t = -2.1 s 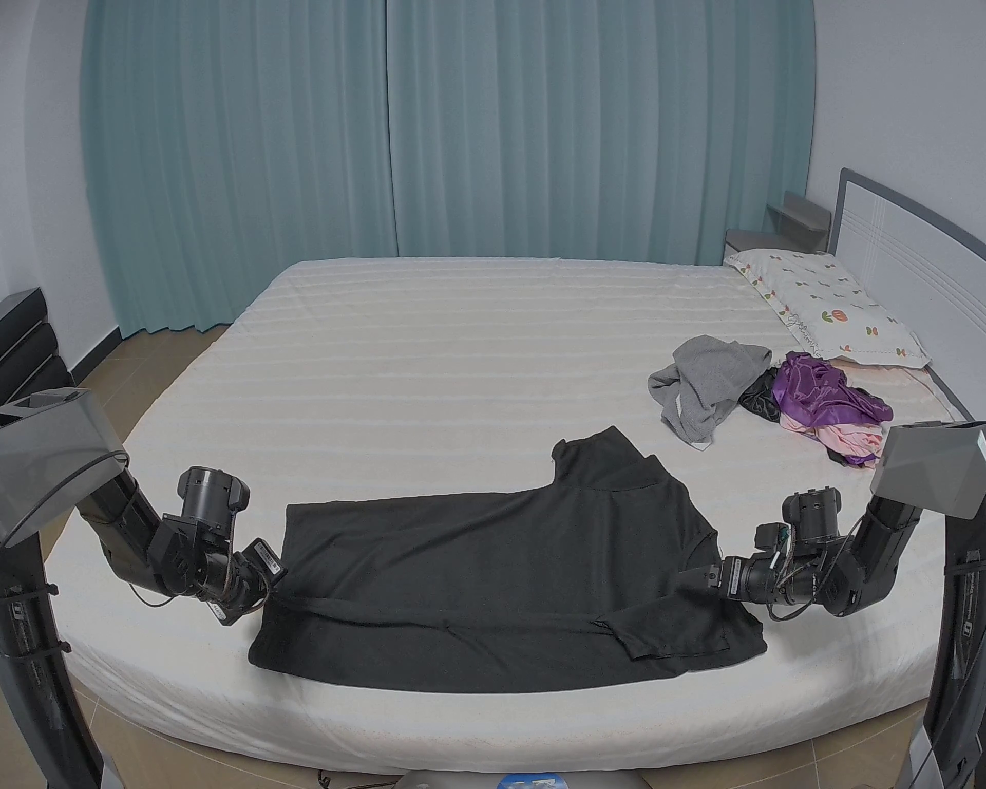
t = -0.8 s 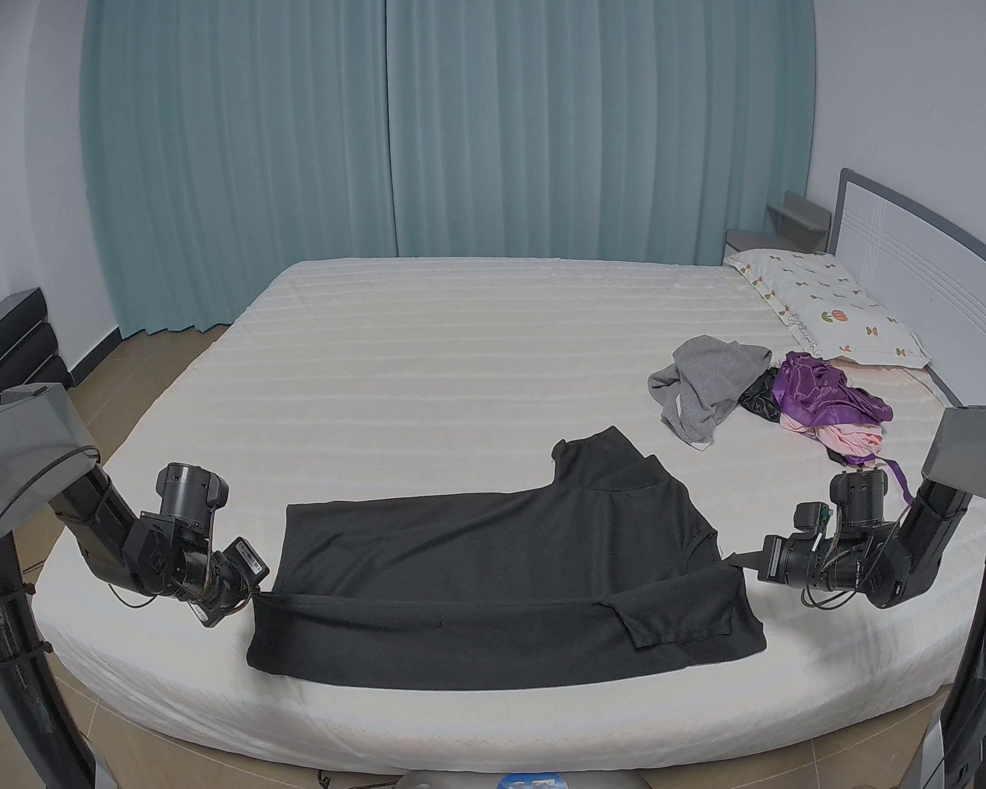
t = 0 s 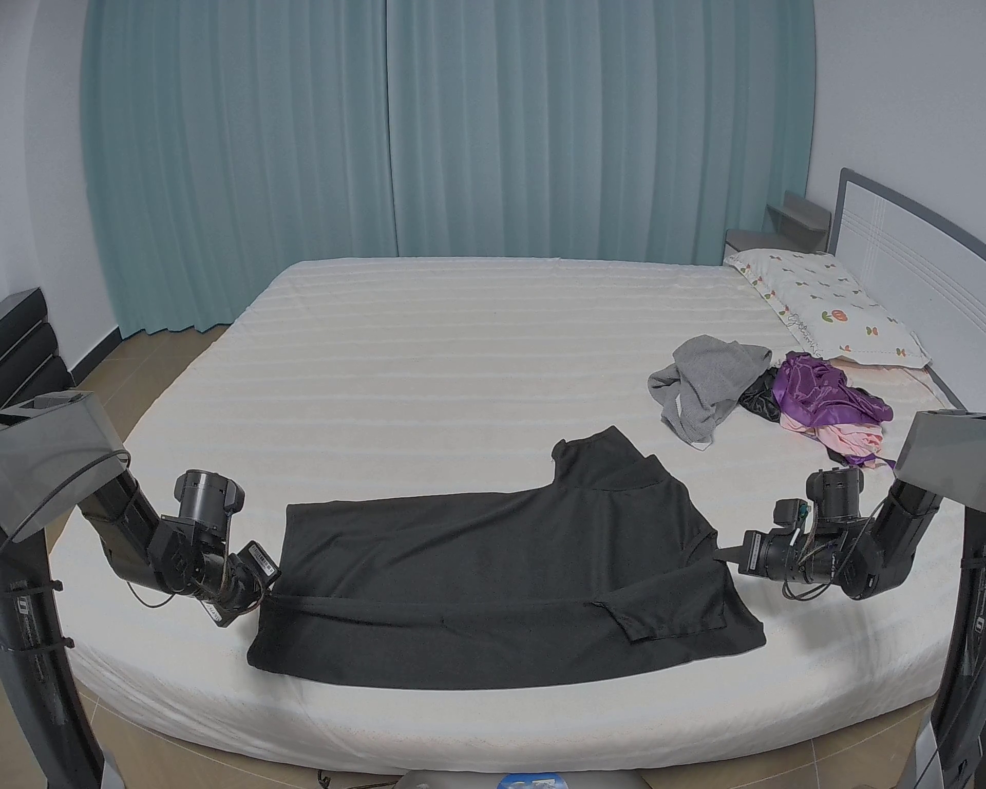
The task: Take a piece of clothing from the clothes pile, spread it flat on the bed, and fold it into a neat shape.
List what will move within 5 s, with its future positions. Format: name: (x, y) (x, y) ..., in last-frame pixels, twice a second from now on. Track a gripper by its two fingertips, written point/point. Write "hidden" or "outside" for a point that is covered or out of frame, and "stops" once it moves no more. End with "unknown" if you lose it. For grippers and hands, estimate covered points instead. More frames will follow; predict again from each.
robot's left gripper: (264, 594)/(266, 592) (245, 615)/(289, 574) (243, 591)/(285, 541) (266, 519)/(307, 474) (278, 501)/(315, 462) (282, 511)/(318, 472) (297, 496)/(299, 494) (284, 492)/(286, 490) stops
robot's right gripper: (716, 555)/(719, 556) (690, 558)/(725, 566) (691, 535)/(731, 552) (692, 536)/(732, 554) (694, 542)/(735, 562) (692, 541)/(733, 563) (691, 537)/(732, 559) (686, 504)/(726, 528) (666, 461)/(708, 485) (648, 443)/(691, 465) (646, 459)/(670, 470)

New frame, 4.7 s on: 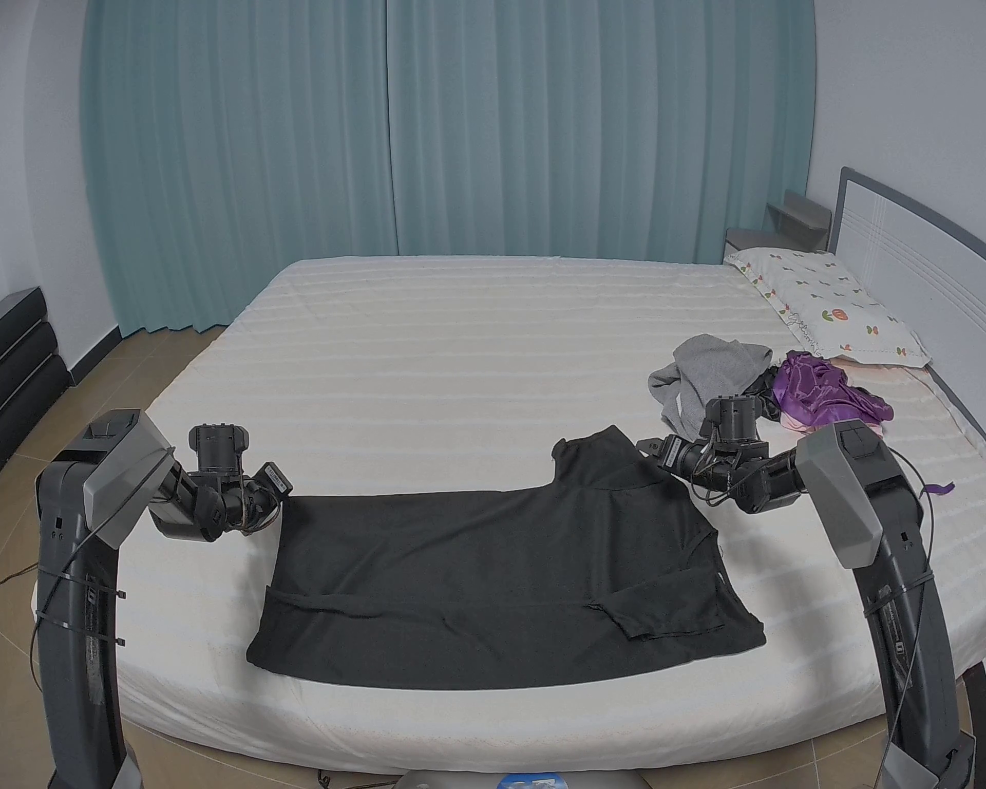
robot's left gripper: (282, 496)/(284, 494) (282, 496)/(284, 494) (282, 495)/(284, 492) (279, 480)/(280, 478) (274, 476)/(276, 473) (276, 499)/(310, 460) (292, 508)/(325, 476) (296, 492)/(298, 490) (283, 478)/(285, 475) (271, 477)/(273, 474) (269, 483)/(271, 480)
robot's right gripper: (641, 447)/(683, 468) (656, 465)/(659, 466) (663, 455)/(666, 456) (683, 445)/(686, 447) (685, 444)/(688, 446) (681, 452)/(683, 453) (679, 455)/(681, 457) (681, 453)/(683, 454) (680, 442)/(682, 444) (679, 443)/(681, 444) (687, 454)/(689, 456)

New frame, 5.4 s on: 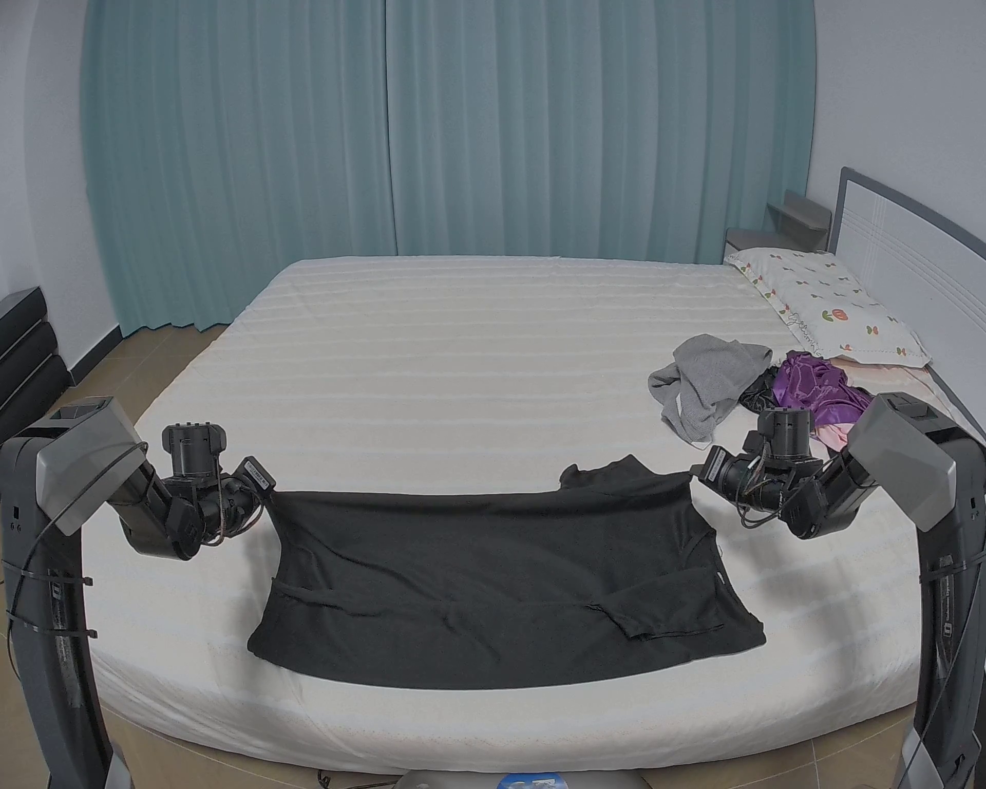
robot's left gripper: (266, 489)/(268, 487) (259, 520)/(261, 518) (265, 553)/(267, 551) (266, 564)/(268, 562) (266, 563)/(268, 561) (266, 562)/(268, 560) (265, 552)/(268, 549) (261, 512)/(263, 509) stops
robot's right gripper: (694, 472)/(696, 473) (710, 504)/(712, 506) (712, 537)/(715, 538) (705, 538)/(711, 541) (668, 526)/(711, 548) (659, 530)/(698, 548) (684, 535)/(687, 537) (689, 514)/(692, 516) (670, 511)/(703, 534) (666, 500)/(710, 528) (678, 519)/(683, 521)

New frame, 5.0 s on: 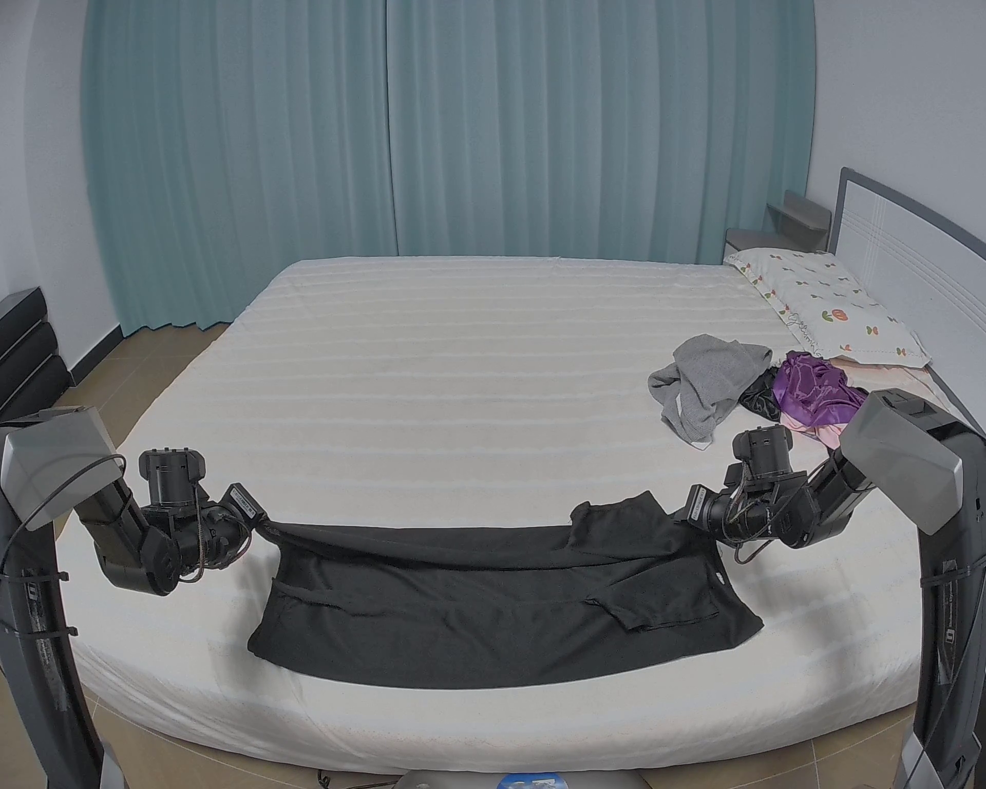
black T-shirt: (507, 593) (504, 592) (499, 575) (504, 562) (502, 581) (507, 596) stops
robot's left gripper: (262, 517)/(264, 515) (259, 510)/(261, 507) (260, 474)/(261, 471) (261, 470)/(263, 468) (261, 498)/(263, 495) (258, 540)/(260, 538) (246, 572)/(277, 543) (256, 539)/(297, 503) (283, 533)/(295, 524) (281, 521)/(283, 519) (281, 516)/(283, 514)
robot's right gripper: (678, 519)/(683, 521) (688, 502)/(690, 504) (691, 468)/(693, 470) (696, 442)/(698, 444) (703, 480)/(706, 482) (705, 521)/(708, 523) (681, 520)/(723, 541) (684, 501)/(728, 528) (679, 498)/(721, 527) (689, 506)/(708, 519) (706, 502)/(708, 504)

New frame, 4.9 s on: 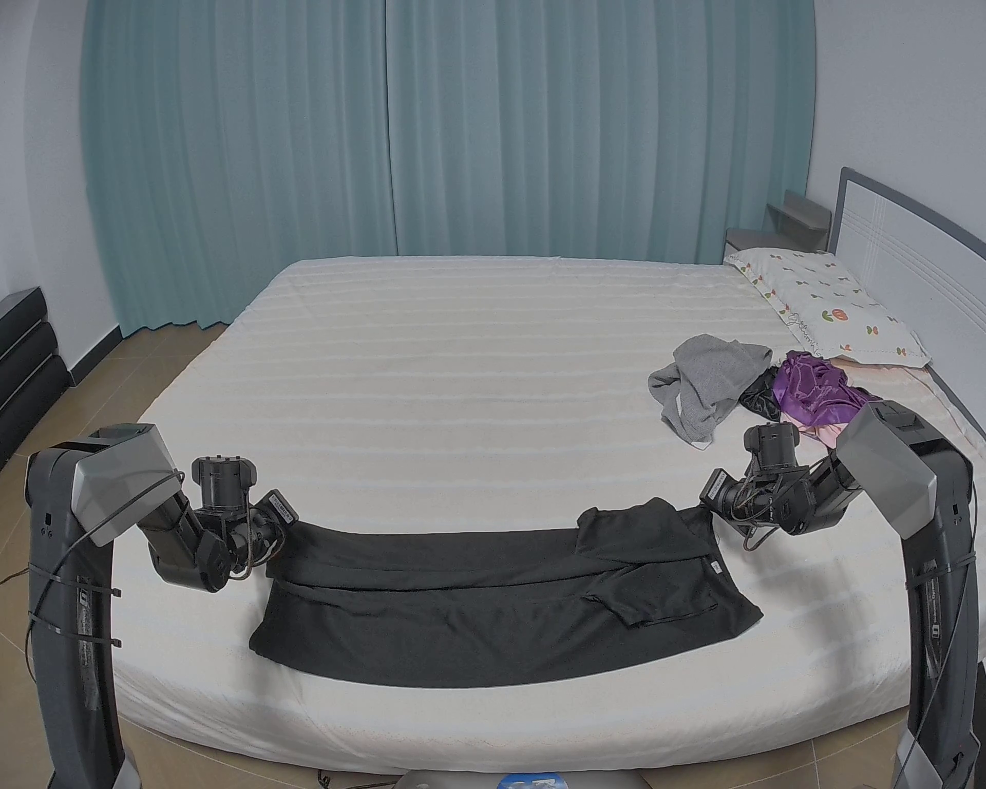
robot's left gripper: (281, 518)/(283, 516) (267, 530)/(297, 501) (250, 570)/(287, 525) (251, 636)/(292, 590) (252, 614)/(297, 579) (271, 598)/(274, 596) (260, 593)/(263, 591) (248, 594)/(250, 592) (243, 620)/(246, 618) (222, 628)/(272, 594) (260, 584)/(309, 548)
robot's right gripper: (705, 503)/(708, 505) (690, 486)/(725, 518) (708, 524)/(747, 563) (724, 556)/(763, 600) (724, 567)/(765, 607) (711, 569)/(754, 607) (740, 592)/(742, 594) (753, 613)/(755, 616) (757, 637)/(761, 639) (738, 590)/(783, 626) (736, 564)/(778, 597)

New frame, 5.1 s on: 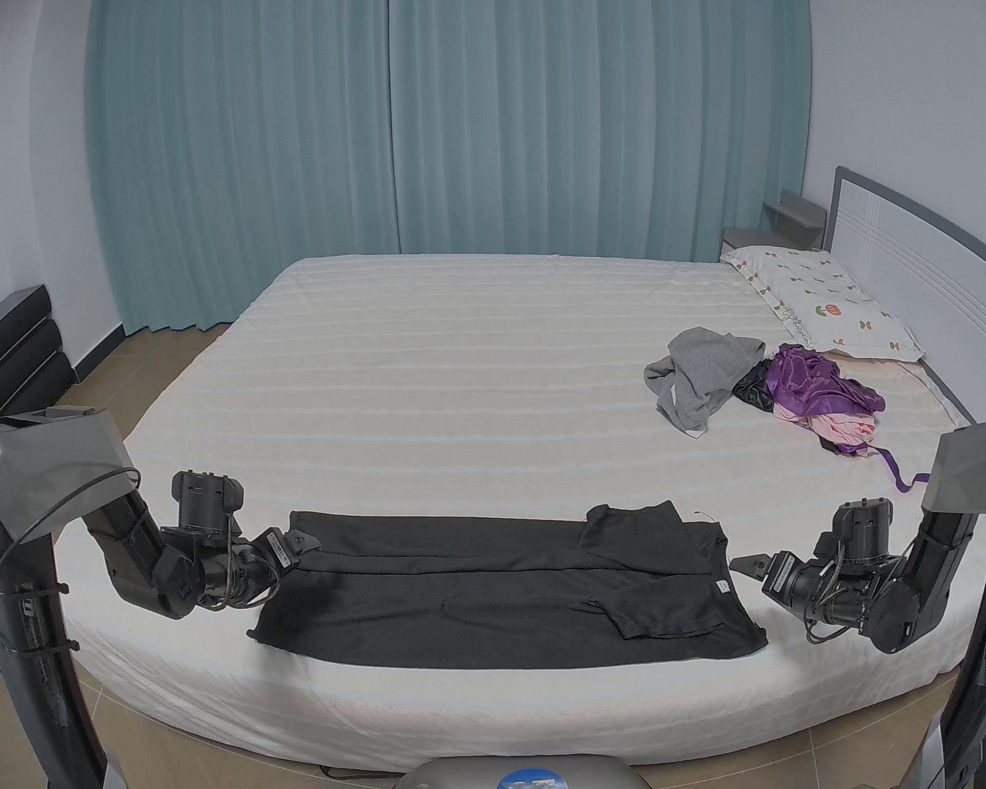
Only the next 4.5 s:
robot's left gripper: (266, 582)/(314, 546) (281, 582)/(320, 561) (283, 572)/(286, 570) (282, 573)/(285, 571) (282, 574)/(286, 571) (256, 589)/(299, 550) (266, 556)/(311, 521) (280, 558)/(283, 556) stops
robot's right gripper: (734, 565)/(777, 597) (717, 565)/(759, 593) (680, 557)/(726, 580) (694, 574)/(705, 578) (713, 578)/(716, 579) (701, 543)/(743, 572) (695, 538)/(736, 570) (693, 537)/(734, 570) (682, 530)/(724, 565) (703, 546)/(706, 548)

